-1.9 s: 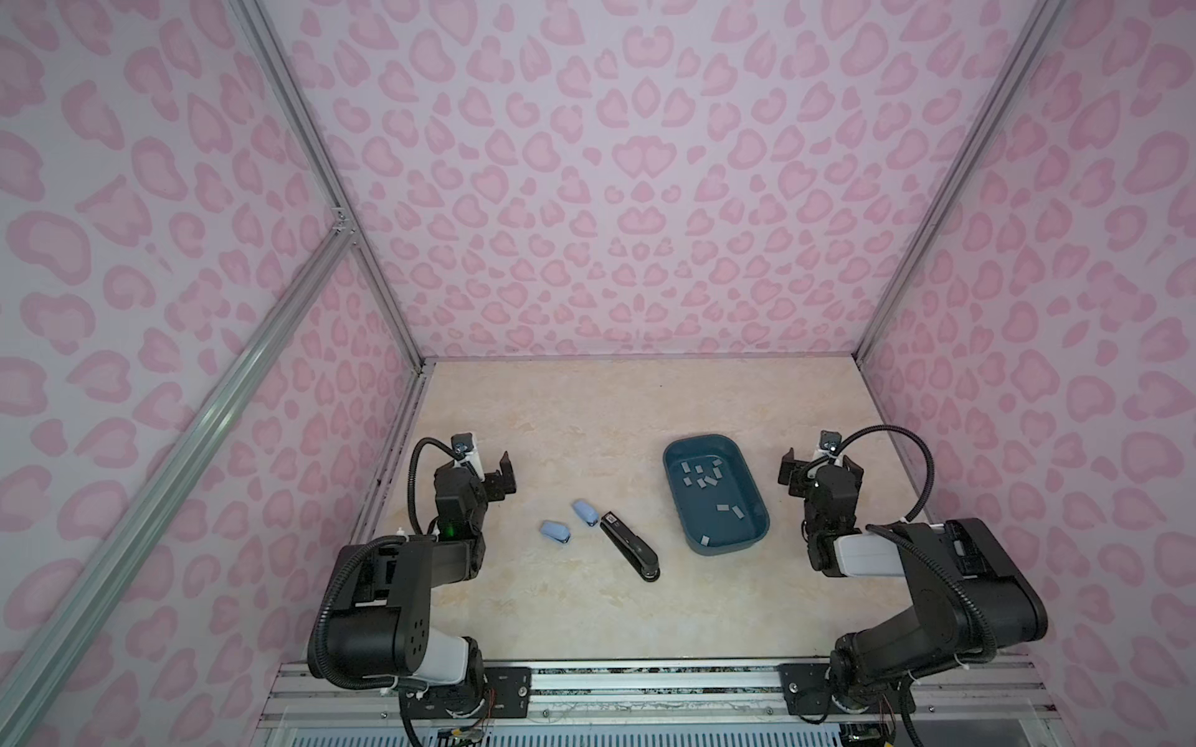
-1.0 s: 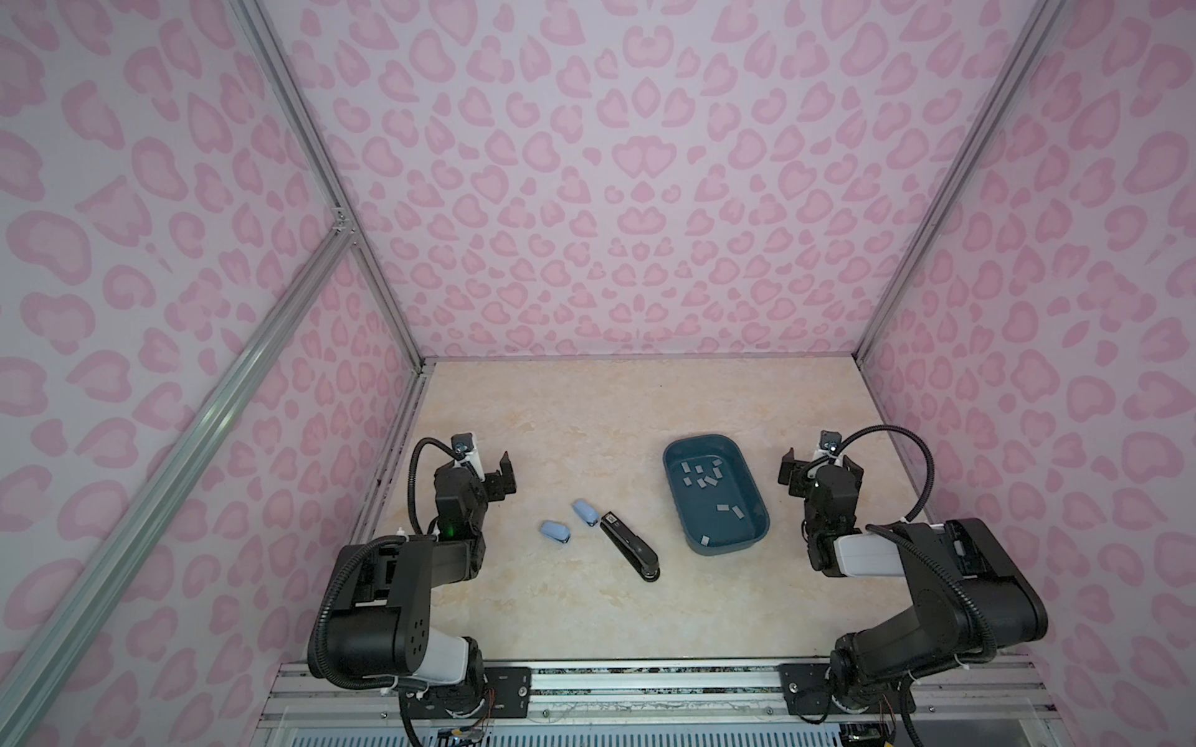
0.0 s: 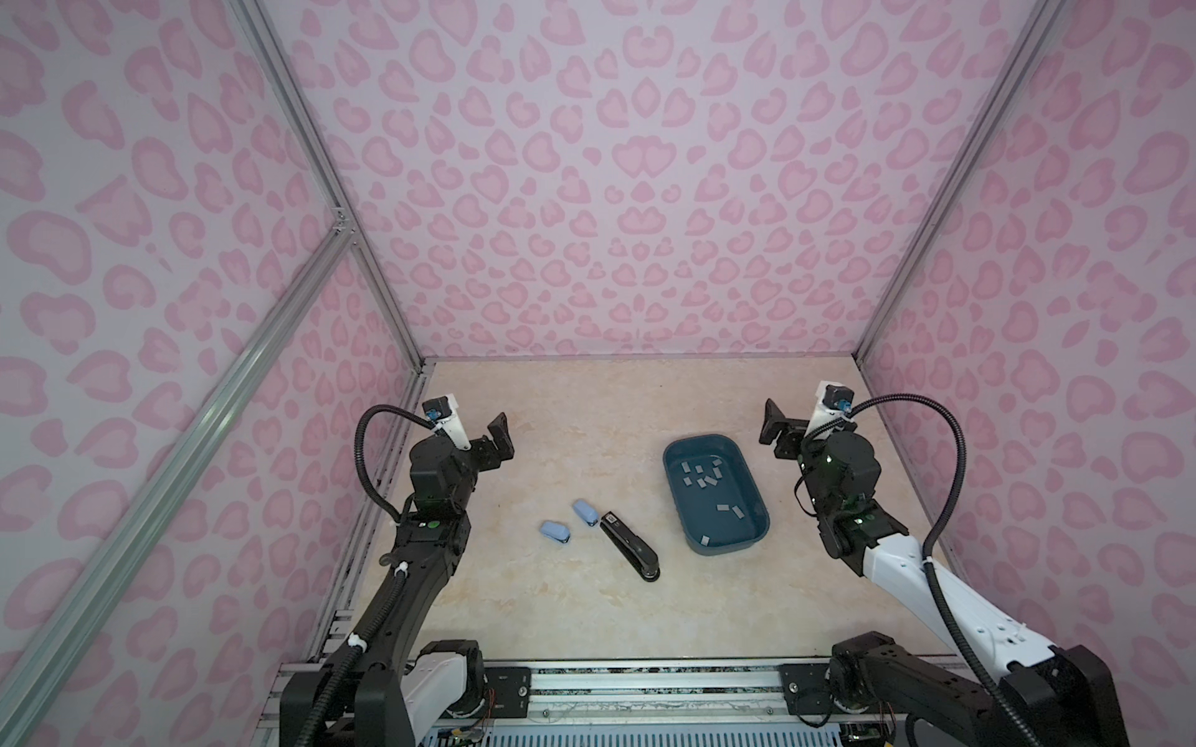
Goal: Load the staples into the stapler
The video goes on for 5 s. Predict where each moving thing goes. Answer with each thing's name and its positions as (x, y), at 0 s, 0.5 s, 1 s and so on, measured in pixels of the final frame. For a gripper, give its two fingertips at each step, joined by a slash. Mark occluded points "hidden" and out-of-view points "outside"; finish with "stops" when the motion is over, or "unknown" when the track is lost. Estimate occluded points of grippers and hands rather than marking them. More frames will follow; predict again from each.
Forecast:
robot's left gripper: (457, 426)/(504, 417) (457, 427)/(502, 419) (468, 427)/(509, 421) (537, 460)/(578, 469) (565, 483)/(604, 502) (569, 473)/(611, 489) (576, 471)/(607, 498) (636, 487)/(646, 523) (651, 498)/(654, 533) (656, 509)/(656, 541) (657, 514)/(656, 542)
robot's right gripper: (770, 402)/(820, 407) (679, 491)/(714, 477) (625, 564)/(658, 536) (648, 605)/(681, 571) (643, 601)/(676, 569) (650, 576)/(680, 550) (665, 557)/(693, 539) (670, 566)/(696, 548) (685, 572)/(714, 555) stops

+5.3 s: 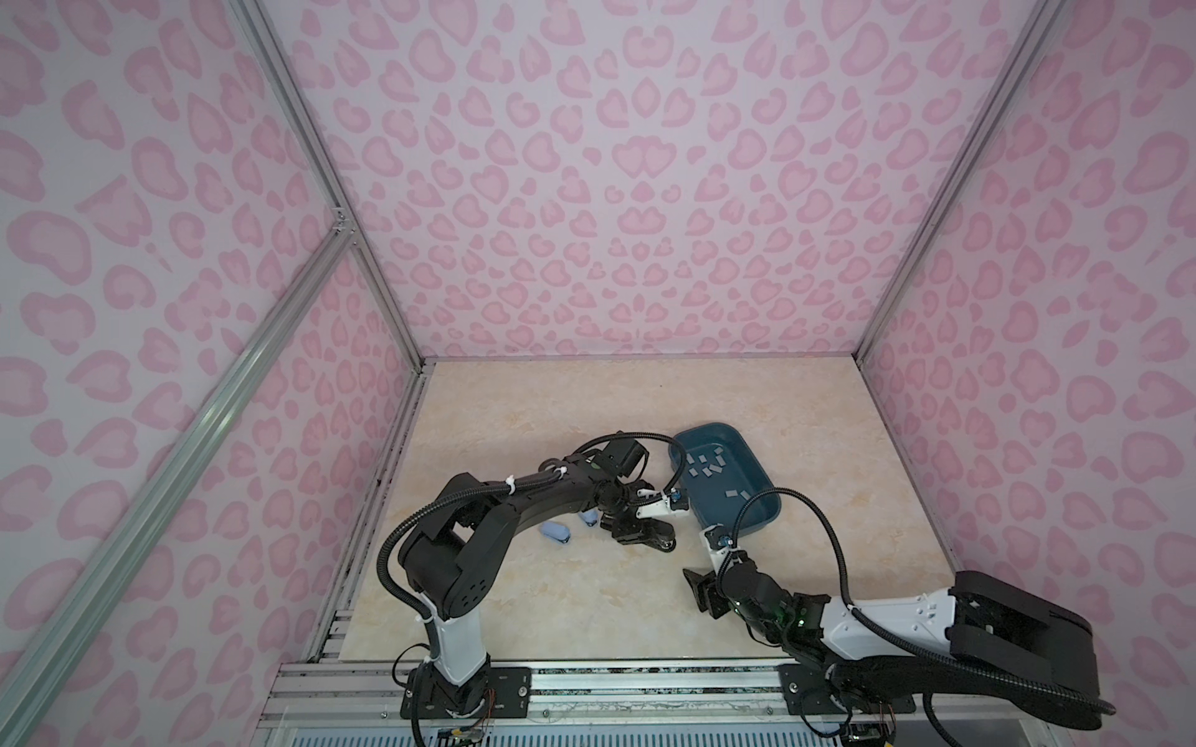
black stapler: (639, 530) (639, 530) (641, 527) (645, 515) (646, 512) (645, 512) (643, 509) (637, 511) stops
robot's left gripper: (659, 515)/(658, 543) (661, 517)/(660, 540) (662, 523)/(661, 535) (660, 503)/(660, 516) (665, 497)/(666, 512) (667, 498)/(668, 513) (664, 500)/(665, 515) (653, 497)/(654, 512) (650, 489)/(652, 504) (648, 484)/(650, 498) (648, 496)/(648, 511)
robot's right gripper: (685, 572)/(714, 555) (685, 568)/(715, 552) (690, 561)/(717, 549) (702, 530)/(721, 525) (710, 515)/(725, 512) (689, 510)/(701, 506) (681, 502)/(682, 502) (689, 502)/(690, 502) (704, 502)/(723, 497) (706, 497)/(725, 472) (662, 511)/(670, 485)

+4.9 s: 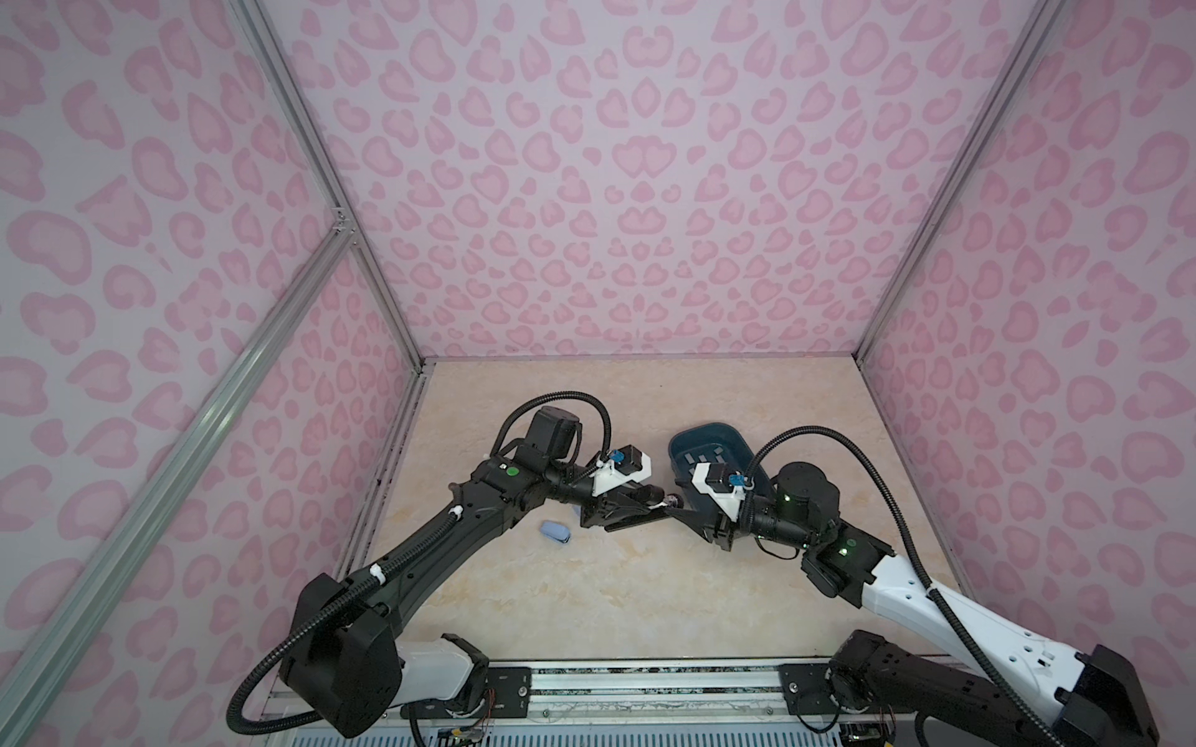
robot's left gripper: (648, 495)/(649, 509) (647, 497)/(647, 512) (649, 499)/(648, 514) (648, 499)/(647, 514) (644, 498)/(643, 513) (623, 495)/(622, 510) (596, 487)/(596, 503) (589, 482)/(589, 497) (585, 472)/(585, 473) (569, 430)/(576, 442) (578, 431)/(588, 437)
robot's right gripper: (666, 508)/(674, 483) (658, 517)/(661, 502) (648, 533)/(651, 512) (632, 529)/(634, 516) (637, 529)/(638, 521) (648, 533)/(649, 528) (663, 532)/(665, 527) (676, 533)/(678, 527) (681, 524)/(684, 518) (663, 513)/(666, 509) (654, 509)/(658, 506)

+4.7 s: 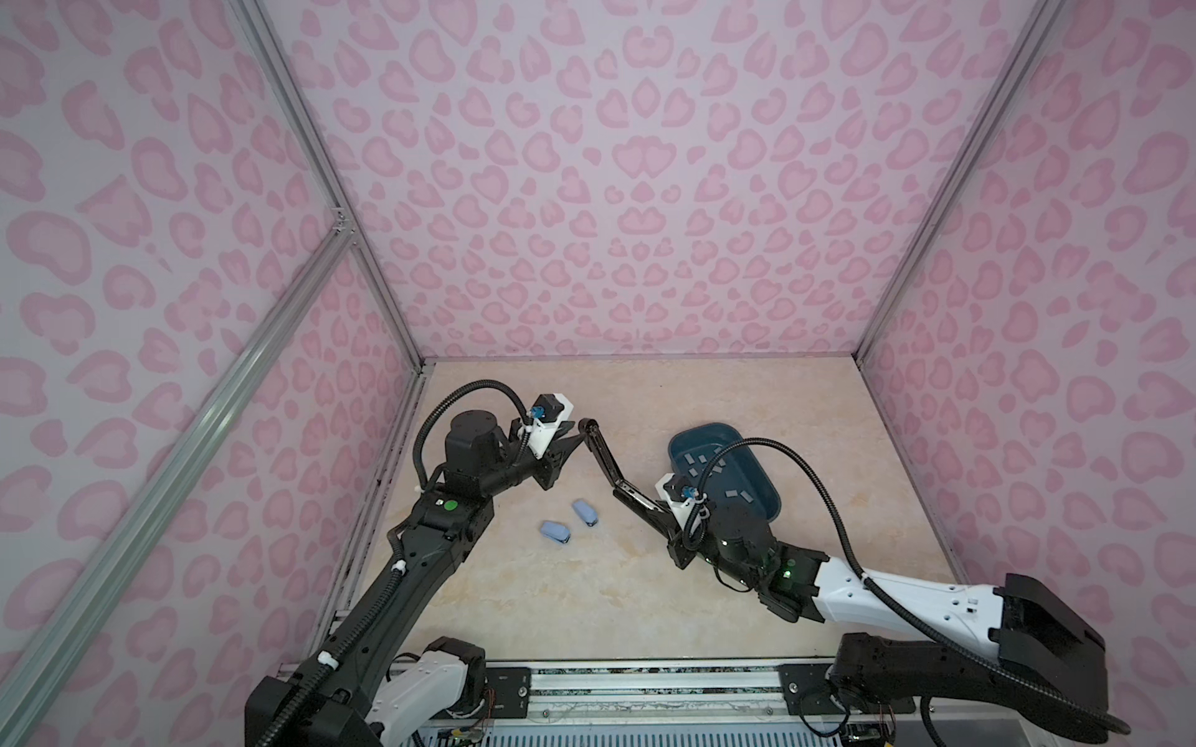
robot's left gripper: (573, 424)/(583, 435) (584, 429)/(594, 435) (616, 437)/(622, 442) (613, 431)/(620, 435) (585, 402)/(599, 408) (521, 366)/(568, 369) (516, 366)/(565, 397) (586, 462)/(589, 512) (596, 480)/(585, 525) (593, 489)/(580, 527) (596, 500)/(588, 520)
robot's right gripper: (650, 509)/(654, 505) (647, 508)/(652, 505) (643, 515)/(648, 513) (647, 519)/(652, 517) (642, 521)/(647, 519) (635, 521)/(661, 510) (633, 515)/(662, 500) (651, 510)/(679, 493) (658, 510)/(687, 492) stops

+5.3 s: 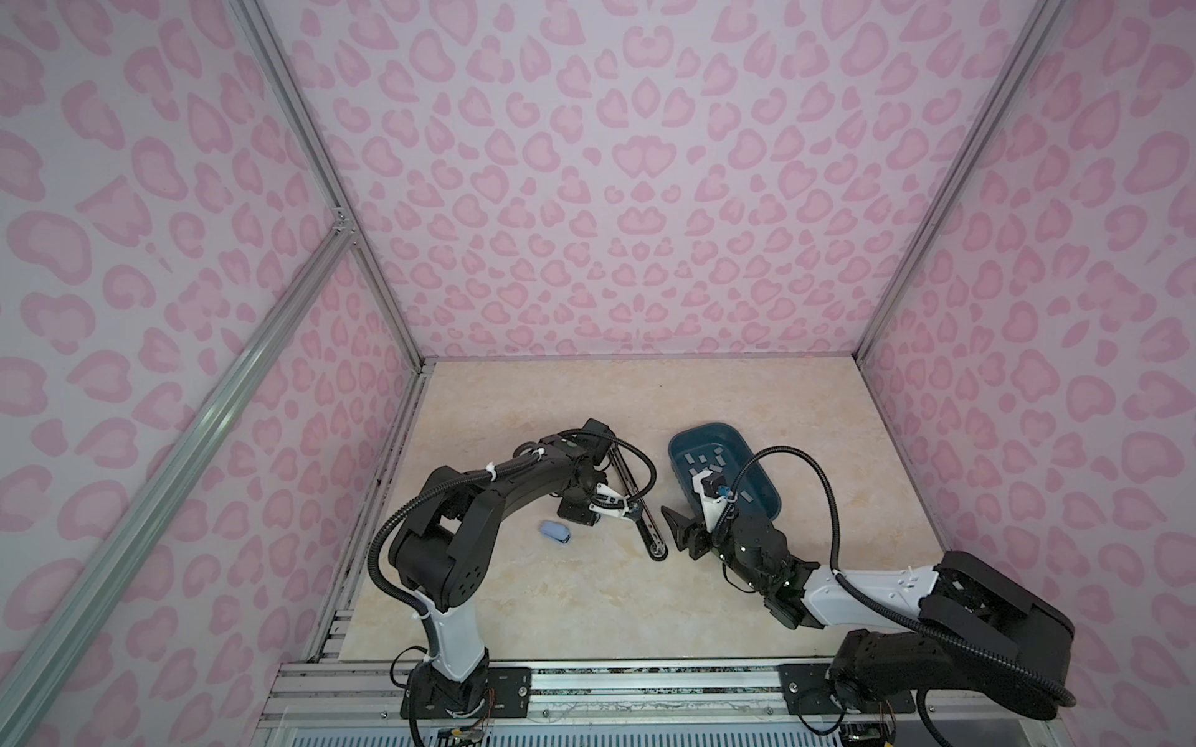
robot's left gripper: (596, 500)/(588, 521) (597, 506)/(595, 512) (637, 462)/(636, 474) (654, 464)/(656, 477) (657, 466)/(659, 478) (660, 475)/(660, 488) (656, 476)/(657, 489) (641, 471)/(641, 484) (638, 469)/(638, 482) (634, 451)/(637, 485) (651, 469)/(650, 508)
robot's right gripper: (663, 508)/(690, 492) (665, 503)/(689, 491) (675, 486)/(696, 480) (678, 496)/(697, 490) (671, 482)/(688, 475) (669, 477)/(674, 475) (672, 477)/(673, 476) (686, 476)/(687, 476) (692, 481)/(693, 481) (695, 485)/(696, 484) (694, 492)/(695, 492)

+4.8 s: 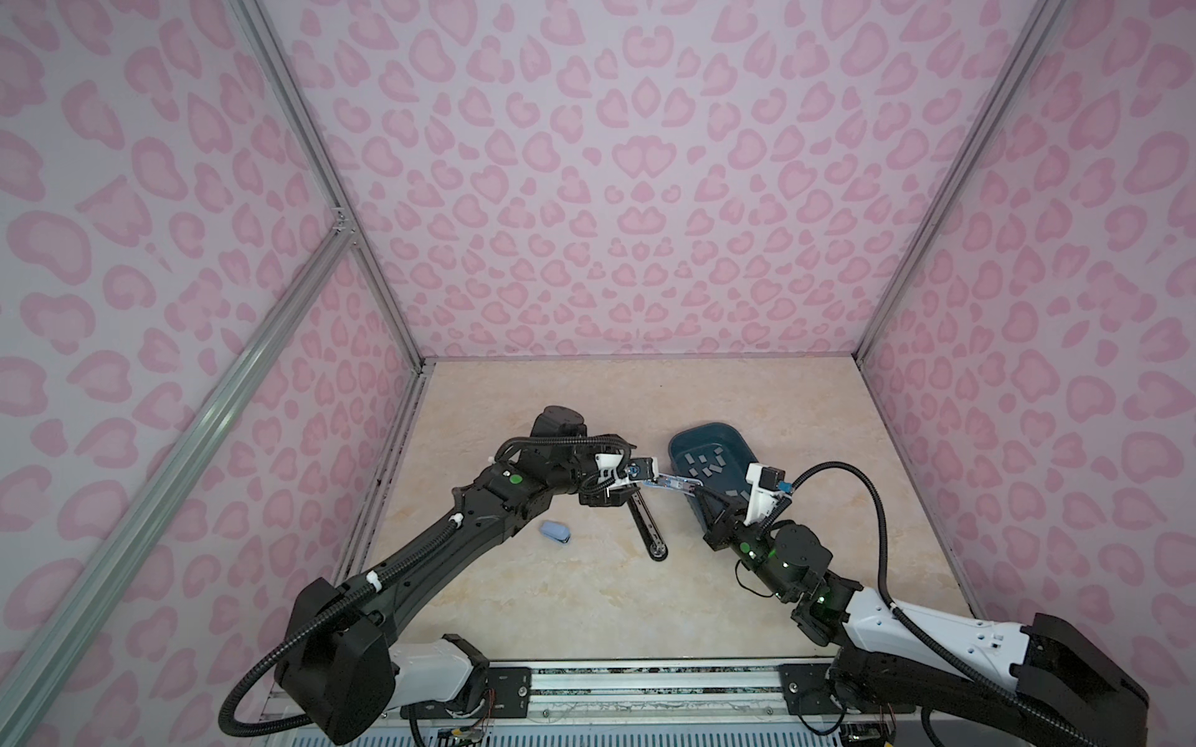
small light blue stapler: (667, 482) (673, 494) hidden hidden hidden hidden hidden hidden (620, 529) (614, 530) (609, 533)
robot's left gripper: (636, 449)/(639, 487) (662, 474)/(659, 512) (664, 477)/(661, 512) (662, 480)/(659, 507) (660, 489)/(658, 502) (626, 481)/(623, 493) (610, 513)/(603, 523) (616, 519)/(605, 531) (613, 507)/(595, 529) (615, 490)/(598, 510) (613, 492)/(597, 514)
robot's right gripper: (697, 488)/(697, 488) (687, 496)/(688, 496) (663, 503)/(664, 503) (668, 501)/(668, 501) (669, 500)/(670, 500) (712, 497)/(722, 497) (749, 495)/(765, 496) (731, 497)/(748, 497) (739, 494)/(755, 494) stops

